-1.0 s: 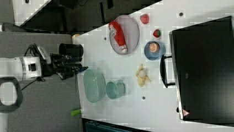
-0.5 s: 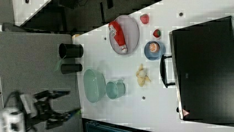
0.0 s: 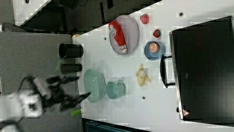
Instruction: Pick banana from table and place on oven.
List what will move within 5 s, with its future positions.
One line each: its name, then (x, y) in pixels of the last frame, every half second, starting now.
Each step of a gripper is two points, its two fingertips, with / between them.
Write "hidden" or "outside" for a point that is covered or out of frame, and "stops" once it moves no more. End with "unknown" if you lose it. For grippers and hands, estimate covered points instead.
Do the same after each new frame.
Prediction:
yellow peeled banana toy: (142, 76) (142, 76) (142, 76) (142, 76) (142, 76) (135, 78) (102, 83) (105, 83) (119, 83) (174, 94) (195, 96)
black two-finger gripper: (79, 78)/(91, 93) (110, 73)/(120, 86) (131, 70)/(140, 81) (139, 69)/(148, 80) (140, 70)/(146, 77) (134, 71)/(139, 76) (101, 75)/(107, 81) (104, 73)/(110, 79) (118, 72)/(124, 79) (172, 84)/(180, 91) (166, 82)/(176, 92)

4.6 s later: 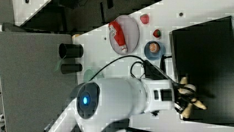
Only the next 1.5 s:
yellow peeled banana toy: (189, 97) (198, 95) (206, 94) (210, 93)
black two-finger gripper: (187, 87)/(196, 95) (158, 81)/(169, 91) (129, 75)/(142, 88) (81, 76)/(93, 91)

